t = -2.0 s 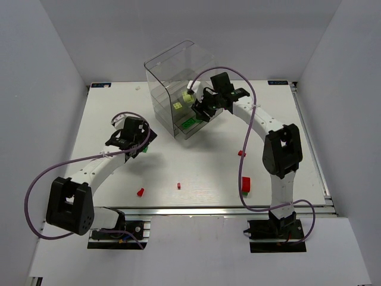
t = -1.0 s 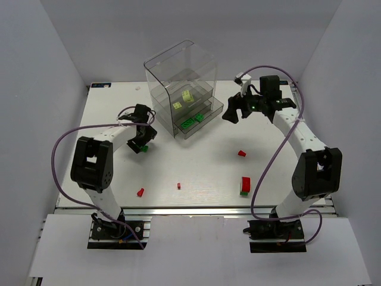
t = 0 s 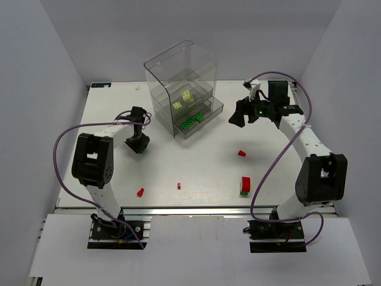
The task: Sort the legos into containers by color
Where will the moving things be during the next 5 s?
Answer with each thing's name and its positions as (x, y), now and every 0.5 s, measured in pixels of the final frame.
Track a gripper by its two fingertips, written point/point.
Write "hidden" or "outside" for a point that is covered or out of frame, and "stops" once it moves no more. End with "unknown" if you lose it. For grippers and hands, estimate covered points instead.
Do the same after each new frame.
green lego brick: (143, 150) hidden (183, 136) (204, 110) hidden (192, 121) stops
flat green lego piece: (244, 191) (244, 191) (244, 191) (244, 191) (244, 191) (244, 191) (244, 191) (244, 191) (244, 191) (244, 191) (238, 180)
large rounded red lego: (245, 185) (245, 185) (245, 185) (245, 185) (245, 185) (245, 185) (245, 185) (245, 185) (245, 185) (245, 185) (241, 175)
robot's left gripper: (139, 152)/(144, 147) (153, 146)/(159, 143) (181, 144)/(186, 146) (195, 114)/(201, 117) (191, 117)/(197, 120) (192, 113)/(197, 115) (182, 130)/(193, 132) (168, 142)/(180, 142) (167, 145)/(178, 145) stops
robot's right gripper: (229, 120)/(240, 113) (229, 121)/(239, 113) (228, 121)/(238, 113) (230, 122)/(241, 114) (232, 121)/(243, 113) (231, 124)/(241, 116) (240, 162)/(236, 144) (256, 185)/(245, 169) (253, 192)/(240, 176) (250, 192)/(238, 179) (247, 188)/(242, 182)

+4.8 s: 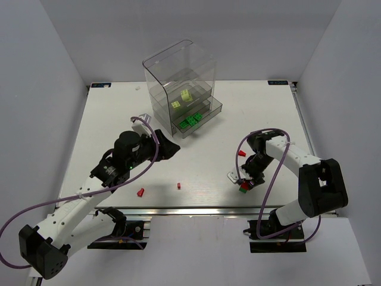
flat green lego piece: (243, 189) (228, 165) (212, 149) (204, 142) (201, 138) (201, 139) (201, 140) (199, 142) (202, 122) hidden hidden
large rounded red lego: (246, 184) (232, 160) (217, 144) (211, 136) (208, 133) (208, 134) (208, 135) (213, 132) (224, 141) (233, 149) (234, 151)
robot's left gripper: (168, 148)/(179, 146) (170, 146)/(181, 145) (186, 141)/(196, 141) (188, 137)/(198, 142) (195, 137)/(203, 144) (196, 135)/(203, 141) (201, 139)/(203, 141) (198, 139)/(202, 142) (194, 132)/(199, 134) (200, 99)/(206, 101) (201, 104)/(208, 106)
robot's right gripper: (248, 190)/(241, 182) (240, 178)/(235, 172) (211, 142)/(210, 137) (205, 132)/(204, 130) (204, 129)/(202, 128) (204, 130)/(202, 129) (205, 130)/(203, 129) (206, 129)/(204, 128) (217, 134)/(218, 132) (227, 146)/(230, 142) (227, 148)/(230, 144)

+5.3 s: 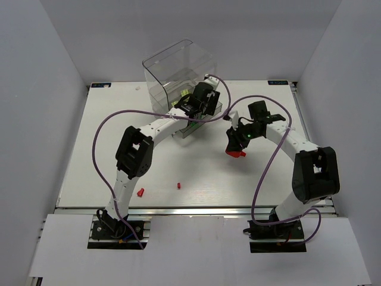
clear plastic drawer: (194, 116) (194, 116) (194, 116) (193, 115) (190, 112) (185, 107) (182, 104) stops
green lego brick: (192, 121) (192, 121) (192, 121) (191, 120) (189, 118) (184, 114) (182, 112) stops
flat green lego piece: hidden (204, 105) (204, 105) (203, 105) (201, 104) (197, 99) (194, 96) stops
large rounded red lego: (233, 153) (233, 157) stops
robot's left gripper: (201, 102)/(212, 106) (194, 97)/(199, 98) (168, 125)/(177, 125) (152, 132)/(160, 130) (153, 136)/(161, 134) (152, 139)/(160, 136) (152, 139)/(160, 136) (152, 139)/(160, 136) (152, 139)/(160, 136) (153, 140)/(161, 137) (155, 141)/(163, 138)
robot's right gripper: (227, 150)/(230, 145) (227, 156)/(230, 151) (220, 144)/(222, 140) (213, 124)/(213, 124) (208, 115)/(208, 115) (201, 113)/(201, 113) (196, 110)/(196, 110) (194, 113)/(195, 113) (195, 118)/(198, 119) (192, 116)/(195, 118) (192, 114)/(193, 115)

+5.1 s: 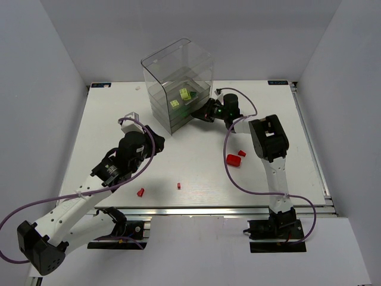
clear plastic drawer: (180, 108) (180, 108) (180, 108) (179, 108) (179, 107) (179, 108) (183, 112) (189, 116) stops
robot's left gripper: (155, 141)/(163, 138) (154, 143)/(162, 140) (151, 148)/(160, 145) (153, 149)/(161, 145) (154, 148)/(162, 145) (155, 148)/(163, 145) (154, 149)/(162, 146) (149, 159)/(160, 154) (144, 172)/(159, 164) (142, 184)/(148, 181) (133, 193)/(147, 189)
robot's right gripper: (193, 114)/(193, 115) (200, 124)/(200, 124) (195, 108)/(198, 112) (194, 113)/(196, 116) (191, 111)/(192, 113) (192, 113)/(192, 113) (197, 117)/(197, 117) (201, 121)/(201, 121) (203, 118)/(207, 123) (215, 107)/(220, 99) (218, 138)/(218, 132)

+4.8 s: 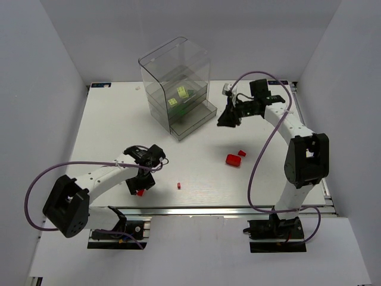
large rounded red lego: (233, 160) (233, 160) (233, 160) (233, 160) (233, 160) (233, 160) (233, 160) (233, 160) (232, 159) (229, 155) (210, 124)
small red lego piece: (141, 192) (142, 193) (145, 192) (173, 157) hidden (191, 129) stops
robot's left gripper: (134, 193)/(145, 189) (134, 193)/(145, 190) (142, 190)/(144, 190) (173, 153)/(175, 153) (186, 115)/(187, 116) (186, 109)/(194, 113) (173, 120)/(185, 122) (159, 149)/(170, 146) (158, 155)/(169, 152) stops
robot's right gripper: (217, 125)/(217, 121) (218, 137)/(219, 131) (219, 138)/(220, 131) (223, 134)/(226, 129) (231, 130)/(231, 130) (231, 144)/(235, 131) (232, 162)/(233, 147) (232, 160)/(234, 148) (231, 162)/(233, 149) (231, 162)/(232, 156) (209, 127)/(211, 123)

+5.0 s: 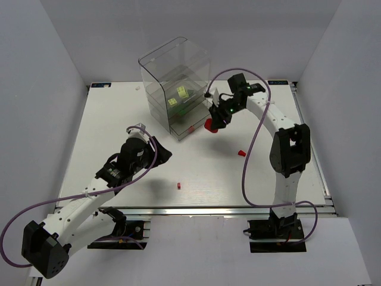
large rounded red lego: (211, 126) (203, 107) (199, 109) (198, 109) (198, 108) (198, 108) (198, 108) (198, 108) hidden (198, 108) hidden
tiny red lego brick: (179, 186) (179, 186) (179, 186) (179, 186) (179, 186) (179, 186) (179, 186) (180, 184) (196, 147) hidden hidden
robot's left gripper: (160, 157)/(171, 153) (160, 158)/(170, 154) (160, 160)/(170, 155) (161, 161)/(170, 156) (168, 170)/(177, 167) (172, 181)/(184, 180) (173, 189)/(182, 188) (180, 184)/(181, 184) (193, 139)/(194, 140) (193, 121)/(194, 122) (185, 111)/(190, 116)
robot's right gripper: (210, 130)/(212, 125) (203, 110)/(206, 106) (201, 112)/(207, 104) (206, 106)/(207, 104) (227, 136)/(232, 128) (232, 145)/(239, 137) (234, 144)/(240, 136) (235, 146)/(242, 139) (244, 138)/(244, 138) (245, 136)/(245, 136) (241, 140)/(249, 134)

